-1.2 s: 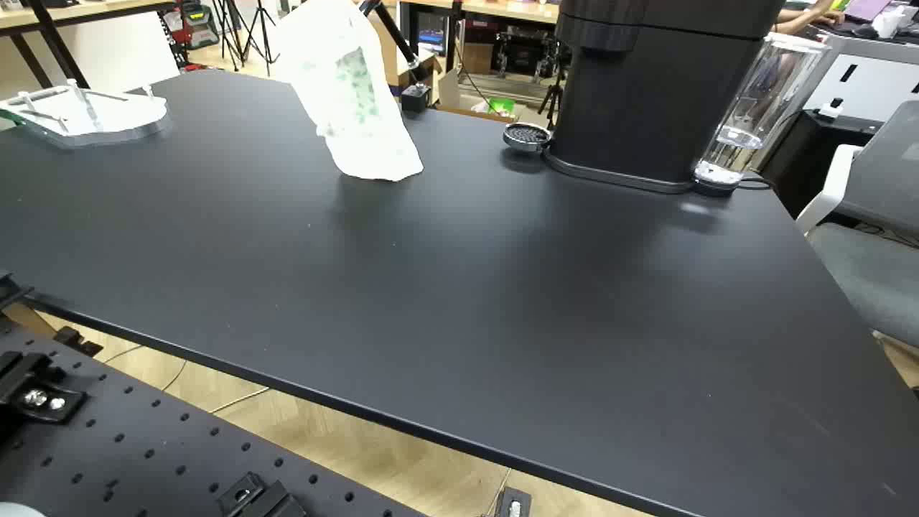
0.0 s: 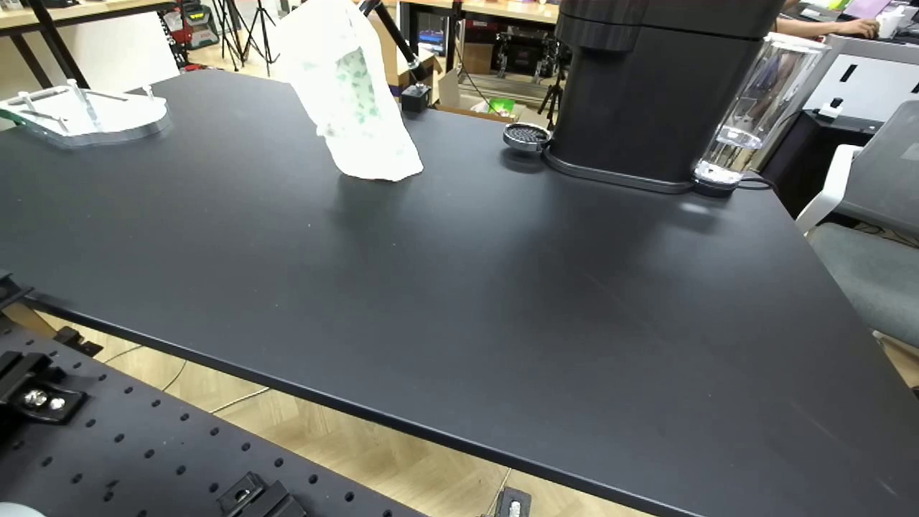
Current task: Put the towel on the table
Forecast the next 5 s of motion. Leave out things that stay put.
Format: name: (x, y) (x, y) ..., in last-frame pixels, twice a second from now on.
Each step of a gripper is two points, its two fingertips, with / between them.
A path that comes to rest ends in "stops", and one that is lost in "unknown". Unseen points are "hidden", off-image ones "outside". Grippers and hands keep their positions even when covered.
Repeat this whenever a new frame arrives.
white towel with green pattern: (349, 86) (349, 86) (349, 86) (349, 87) (354, 91) (361, 99) (372, 99) (391, 107) (393, 139) (394, 169) (395, 191)
black robot gripper: outside outside outside outside (342, 48)/(379, 40) (358, 59)/(369, 56) (370, 50)/(378, 48) (390, 42)/(401, 42) (390, 83)/(400, 83) (376, 116)/(401, 117) (358, 134)/(406, 136)

